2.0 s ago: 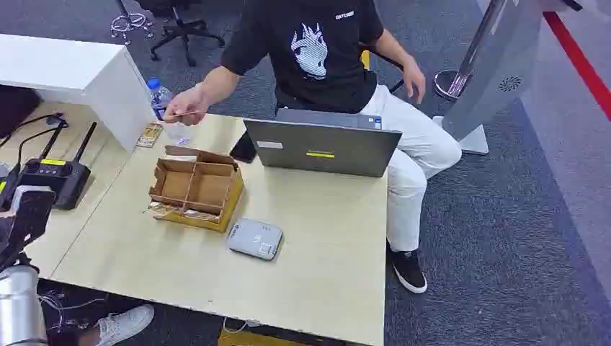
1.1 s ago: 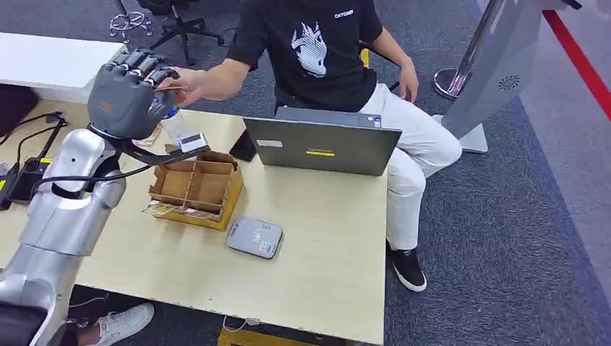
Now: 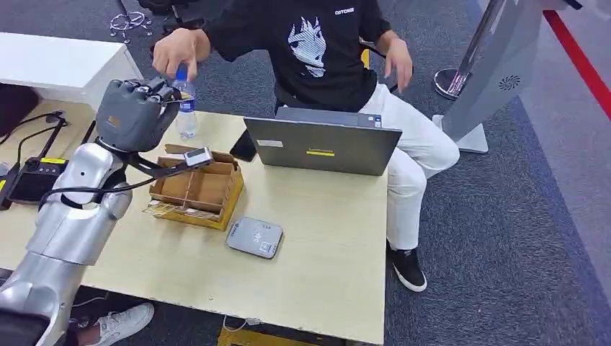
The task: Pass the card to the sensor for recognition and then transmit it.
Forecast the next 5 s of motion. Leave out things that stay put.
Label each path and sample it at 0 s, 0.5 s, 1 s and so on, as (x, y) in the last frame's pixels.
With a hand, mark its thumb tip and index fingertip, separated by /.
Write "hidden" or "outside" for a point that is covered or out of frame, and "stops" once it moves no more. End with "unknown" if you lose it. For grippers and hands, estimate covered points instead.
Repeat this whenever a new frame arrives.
gold printed card: (179, 100) (230, 205) (247, 236) (220, 196) (193, 157) (168, 124) (158, 122) (159, 122) (163, 114) (181, 100) (205, 126)
clear plastic water bottle: (184, 102) (346, 38) (350, 10) hidden hidden hidden hidden (372, 24) (402, 36) (402, 38) (395, 32)
blue bottle cap: (181, 72) hidden hidden hidden hidden (357, 79) hidden (166, 105) hidden hidden hidden
robot hand: (176, 104)/(179, 95) (227, 210)/(233, 205) (246, 241)/(252, 234) (219, 201)/(224, 194) (192, 161)/(195, 153) (167, 128)/(170, 120) (156, 125)/(158, 118) (155, 126)/(158, 118) (164, 142)/(167, 126) (206, 216)/(219, 170) (228, 250)/(250, 210)
human hand on the left: (191, 78)/(171, 75) (334, 22)/(340, 14) (346, 13)/(352, 4) (349, 36)/(356, 32) (352, 58)/(360, 61) (353, 75)/(361, 82) (310, 76)/(315, 79) (158, 107)/(155, 104) (160, 109)/(158, 116) (175, 94)/(164, 98) (199, 125)/(192, 133)
human hand on the right: (387, 76)/(399, 91) (350, 22)/(332, 37) (360, 4)/(340, 16) outside outside outside outside (386, 8)/(374, 19) (417, 14)/(407, 35) (408, 16)/(414, 36) (394, 17)/(399, 42)

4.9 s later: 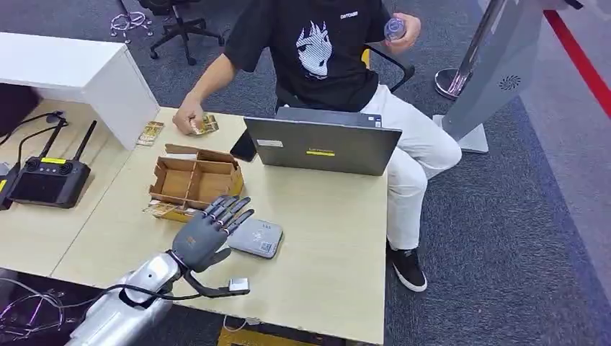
gold printed card: (199, 214) hidden (199, 214) (199, 214) (199, 214) (199, 214) (199, 210) (191, 170) (127, 94) (139, 96) hidden
gold printed card: (161, 209) (161, 209) (161, 209) hidden hidden hidden hidden (165, 216) (172, 245) stops
clear plastic water bottle: (395, 30) (395, 39) (394, 41) (394, 43) (394, 44) (394, 44) (393, 44) (390, 46) (390, 36) (396, 32) (401, 41)
blue bottle cap: hidden (194, 120) (195, 122) (196, 123) (196, 123) (196, 124) (194, 124) (190, 123) (142, 82) hidden hidden
robot hand: (230, 250)/(253, 211) (218, 247)/(237, 205) (202, 242)/(216, 201) (191, 236)/(199, 193) (190, 233)/(198, 190) (194, 226)/(202, 186) (192, 218)/(196, 197) (179, 179)/(180, 170) (118, 100)/(119, 92) (116, 121)/(112, 90) outside
human hand on the left: (199, 124)/(192, 133) (200, 128)/(194, 134) (202, 129)/(195, 136) (202, 130)/(196, 139) (203, 131)/(196, 141) (203, 133)/(197, 141) (200, 132)/(194, 141) (196, 130)/(189, 140) (133, 98)/(122, 66) (136, 92)/(127, 94) (145, 142)/(137, 146)
human hand on the right: (394, 15)/(399, 40) (393, 26)/(397, 50) (393, 27)/(397, 52) (393, 29)/(397, 54) (393, 30)/(397, 54) (393, 30)/(397, 54) (393, 29)/(396, 54) (390, 32)/(393, 57) (390, 22)/(390, 48) (396, 17)/(397, 44) (403, 26)/(402, 52)

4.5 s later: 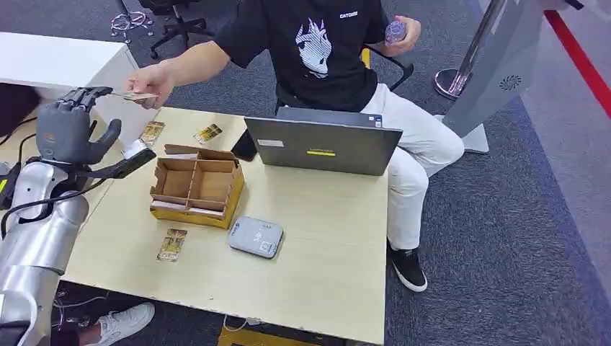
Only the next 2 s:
clear plastic water bottle: (396, 32) (401, 41) (406, 49) (411, 56) (418, 60)
human hand on the left: (136, 92)/(127, 94) (145, 142)/(137, 146) (154, 192)/(147, 199) (161, 236)/(154, 244) (164, 248)/(146, 256)
human hand on the right: (396, 17)/(397, 44) (403, 26)/(402, 52) (409, 36)/(407, 60) (416, 44)/(413, 68) (425, 48)/(420, 73)

